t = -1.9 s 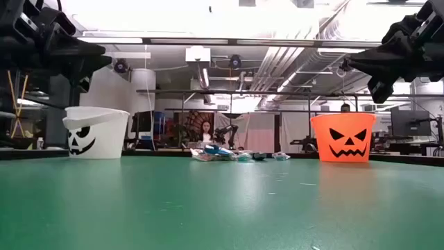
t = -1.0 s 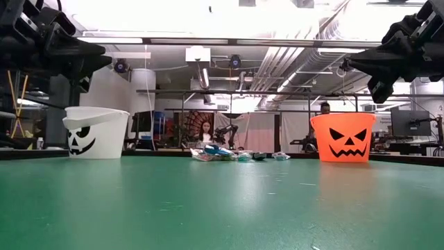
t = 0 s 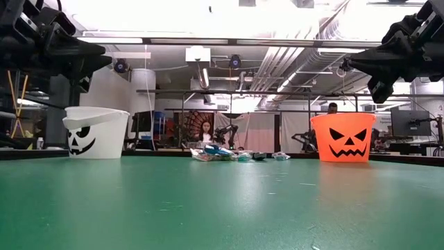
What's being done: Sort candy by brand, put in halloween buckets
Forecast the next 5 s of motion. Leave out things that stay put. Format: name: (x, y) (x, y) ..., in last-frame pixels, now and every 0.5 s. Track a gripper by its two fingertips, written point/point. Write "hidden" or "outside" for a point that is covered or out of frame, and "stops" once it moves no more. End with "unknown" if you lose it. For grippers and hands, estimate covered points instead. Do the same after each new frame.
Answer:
robot's left gripper: (113, 62)/(107, 54) (115, 25)/(111, 14) (173, 21)/(175, 12) (217, 75)/(222, 68) (198, 135)/(209, 129) (199, 142)/(213, 133) (200, 152)/(215, 143) (211, 145)/(211, 144) (212, 122)/(212, 122) (189, 82)/(189, 82) (223, 121)/(229, 117)

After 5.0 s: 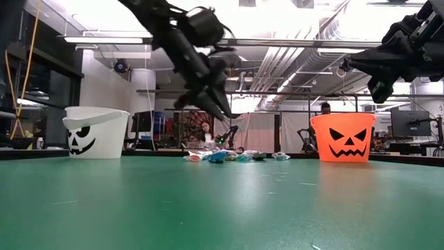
blue and white candy bar: (217, 157) (215, 157) (216, 141) (218, 122) (220, 102) (151, 80) (113, 90) (105, 94) hidden hidden hidden
robot's left gripper: (223, 121)/(229, 117) (217, 151)/(233, 146) (211, 140)/(227, 136) (209, 162)/(226, 158) (223, 118)/(224, 117) (132, 93)/(132, 93) (110, 92)/(111, 92) (99, 98)/(105, 99) (106, 98)/(120, 97) (6, 81)/(9, 76) outside

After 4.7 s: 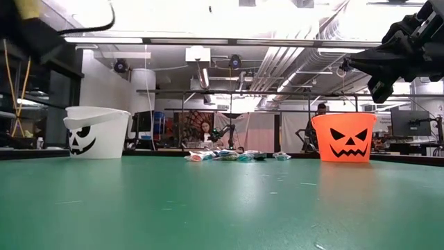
blue and white candy bar: (228, 153) (228, 153) (228, 153) (228, 153) (228, 153) (228, 153) (228, 153) (228, 153) (228, 153) (227, 125) (227, 96)
robot's left gripper: outside outside outside (76, 76)/(76, 75) (122, 72)/(123, 72) (120, 76)/(131, 74) (206, 90)/(217, 83) (227, 138)/(238, 135) (223, 146)/(234, 145) (229, 151)/(233, 151) (222, 91)/(222, 91)

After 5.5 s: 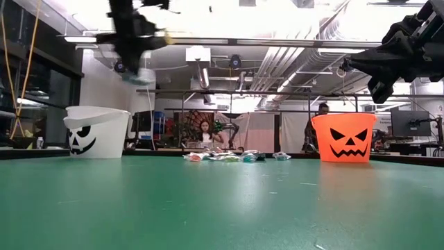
blue and white candy bar: (137, 80) (96, 94) hidden hidden hidden hidden hidden hidden hidden hidden hidden
blue and white candy bar: hidden hidden hidden hidden hidden hidden hidden (127, 86) (103, 99) hidden hidden
robot's left gripper: (132, 77)/(132, 77) (95, 90)/(98, 90) (96, 89)/(107, 85) outside outside outside (47, 80)/(47, 79) (134, 82)/(134, 81) (107, 88)/(115, 89) (142, 86)/(154, 79) (201, 114)/(212, 110)

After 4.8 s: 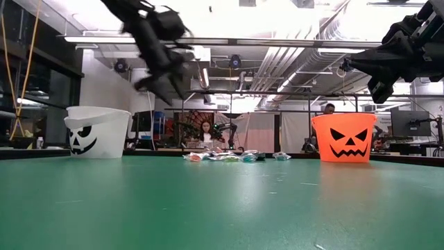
blue and white candy bar: (221, 155) (221, 155) (221, 155) (214, 148) (179, 113) (144, 78) (91, 94) hidden hidden hidden hidden
robot's left gripper: (174, 106)/(186, 101) (216, 130)/(227, 127) (210, 154)/(221, 153) (213, 154)/(213, 154) (211, 94)/(211, 94) (133, 78)/(133, 78) (85, 91)/(87, 91) (99, 92)/(110, 88) outside outside outside

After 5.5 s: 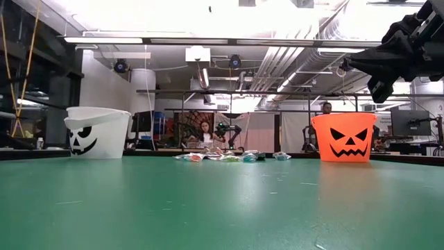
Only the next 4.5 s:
dark candy in silver wrapper: (205, 156) (205, 156) (205, 156) (205, 156) (205, 156) (205, 156) (203, 139) (200, 112) (178, 80) (199, 64)
robot's left gripper: outside (86, 57)/(86, 57) (111, 73)/(111, 73) (93, 95)/(98, 96) (161, 76)/(169, 72) (198, 130)/(205, 129) (195, 155)/(202, 154) (197, 143)/(198, 143) (165, 75)/(165, 75) (187, 62)/(187, 62)

